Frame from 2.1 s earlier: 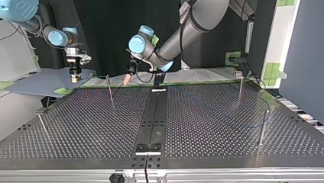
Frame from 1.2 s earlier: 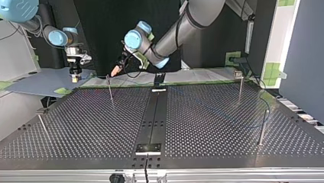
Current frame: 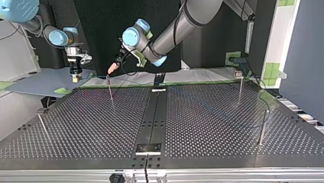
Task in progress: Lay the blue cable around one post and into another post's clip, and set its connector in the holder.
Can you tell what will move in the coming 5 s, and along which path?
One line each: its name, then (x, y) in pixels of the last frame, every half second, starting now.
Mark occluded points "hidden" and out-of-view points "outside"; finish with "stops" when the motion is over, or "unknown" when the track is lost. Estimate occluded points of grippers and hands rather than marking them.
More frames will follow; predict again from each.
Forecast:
robot's left gripper: (115, 66) (121, 70) (129, 73) (128, 68) (142, 69) (156, 75) (171, 71) (186, 68) (198, 67) (213, 71) (230, 76)

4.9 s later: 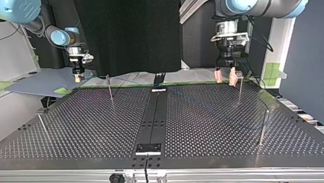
robot's left gripper: (225, 76) (253, 77) (254, 83) (254, 92) (260, 94) (265, 100) (271, 108) (270, 117) (276, 118) stops
robot's right gripper: (80, 79) (80, 79) (80, 79) (80, 79) (81, 79) (81, 79) (81, 79) (81, 79) (80, 79) (72, 79) (63, 83)

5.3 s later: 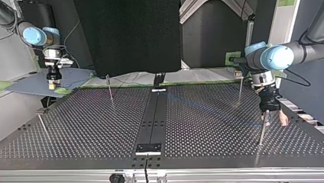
blue cable: (176, 99) (174, 97) (172, 95) (169, 94) (167, 93) stops
robot's right gripper: (54, 86) (44, 90) (42, 91) (36, 96) (28, 100) (32, 101) (33, 98) (37, 98) (35, 104) (38, 104) (41, 107)

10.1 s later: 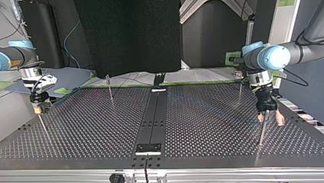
robot's left gripper: (269, 118) (261, 111) (253, 106) (255, 103) (254, 98) (247, 88) (226, 72) (216, 68) (207, 58) (200, 53) (181, 50)

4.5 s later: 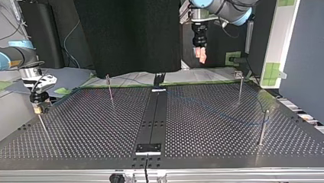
robot's left gripper: (200, 53) (181, 50) (168, 37) (162, 31) (149, 30) (166, 35) (167, 41) (166, 45) (176, 53) (183, 54) (183, 54)

